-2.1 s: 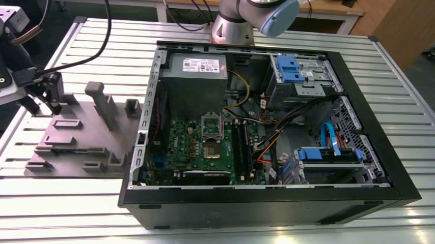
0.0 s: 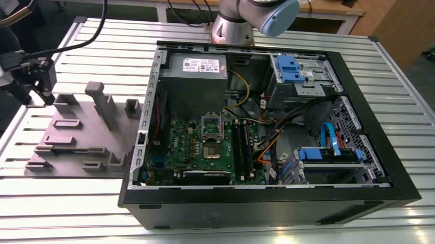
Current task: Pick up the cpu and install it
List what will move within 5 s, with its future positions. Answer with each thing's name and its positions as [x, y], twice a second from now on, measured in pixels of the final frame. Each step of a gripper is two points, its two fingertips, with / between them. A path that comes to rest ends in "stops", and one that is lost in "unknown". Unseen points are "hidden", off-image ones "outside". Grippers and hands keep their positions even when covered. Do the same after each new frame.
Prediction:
square silver CPU: [37, 101] [35, 99] [33, 97] [32, 95] [30, 93] [29, 91] [26, 88] [22, 85] stops
gripper: [52, 109]/[32, 109] [50, 107]/[30, 107] [48, 105]/[28, 105] [47, 103]/[26, 103] [46, 102]/[26, 103] [44, 100]/[23, 100] [42, 96]/[20, 97] [39, 93]/[17, 93] stops

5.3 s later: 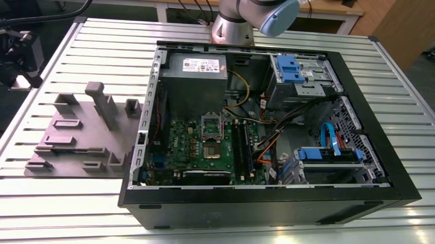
square silver CPU: [22, 83] [26, 83] [28, 83] [29, 83] [29, 82] [28, 81] [29, 81] [32, 81] [35, 81] [39, 81] [41, 81]
gripper: [38, 91]/[16, 92] [41, 91]/[19, 92] [45, 91]/[23, 92] [45, 91]/[23, 91] [44, 89]/[21, 89] [43, 89]/[21, 89] [44, 89]/[22, 89] [47, 89]/[25, 89] [51, 89]/[29, 89] [54, 89]/[32, 89] [57, 89]/[35, 89]

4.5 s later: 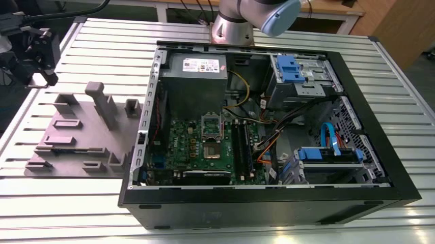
square silver CPU: [39, 81] [41, 81] [43, 81] [43, 81] [44, 81] [47, 81] [53, 81] [59, 81] [65, 81] [73, 82] [80, 82]
gripper: [54, 89]/[32, 89] [57, 89]/[35, 89] [58, 89]/[35, 89] [57, 89]/[35, 89] [58, 89]/[36, 89] [61, 89]/[39, 89] [66, 89]/[44, 89] [72, 89]/[51, 89] [80, 89]/[58, 89] [88, 89]/[66, 89] [95, 89]/[74, 89]

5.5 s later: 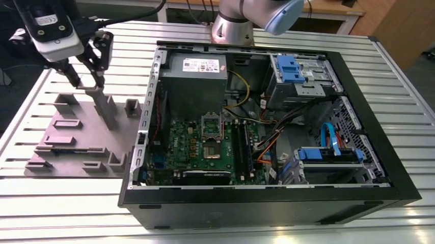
square silver CPU: [88, 82] [95, 82] [103, 82] [104, 82] [105, 82] [107, 82] [112, 82] [120, 82] [127, 83] [135, 83] [142, 83]
gripper: [102, 89]/[80, 89] [109, 89]/[88, 89] [117, 89]/[96, 89] [117, 89]/[96, 89] [117, 88]/[96, 89] [119, 88]/[98, 89] [125, 89]/[104, 89] [133, 89]/[112, 89] [141, 89]/[120, 89] [149, 89]/[128, 89] [155, 89]/[134, 89]

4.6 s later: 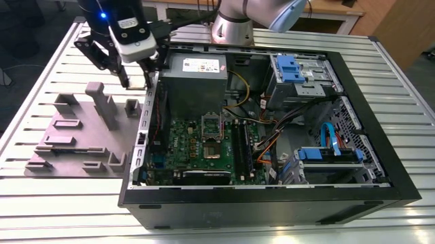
square silver CPU: [137, 83] [143, 83] [151, 83] [160, 83] [169, 83] [178, 84] [187, 84] [195, 84] [203, 85] [210, 85] [215, 86]
gripper: [150, 89]/[129, 89] [157, 89]/[136, 89] [164, 89]/[144, 89] [173, 89]/[153, 89] [182, 89]/[162, 89] [191, 89]/[171, 89] [200, 89]/[179, 89] [207, 89]/[187, 89] [216, 90]/[196, 90] [224, 90]/[204, 90] [226, 90]/[206, 90]

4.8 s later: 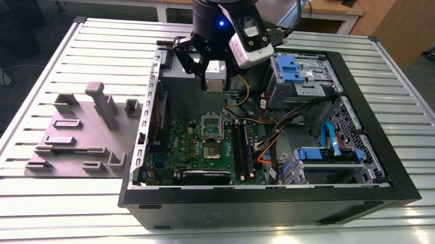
square silver CPU: [215, 85] [215, 87] [215, 88] [215, 90] [214, 92] [214, 94] [214, 96] stops
gripper: [226, 90]/[206, 90] [226, 90]/[207, 90] [226, 93]/[207, 93] [226, 97]/[207, 97] [226, 100]/[207, 100] stops

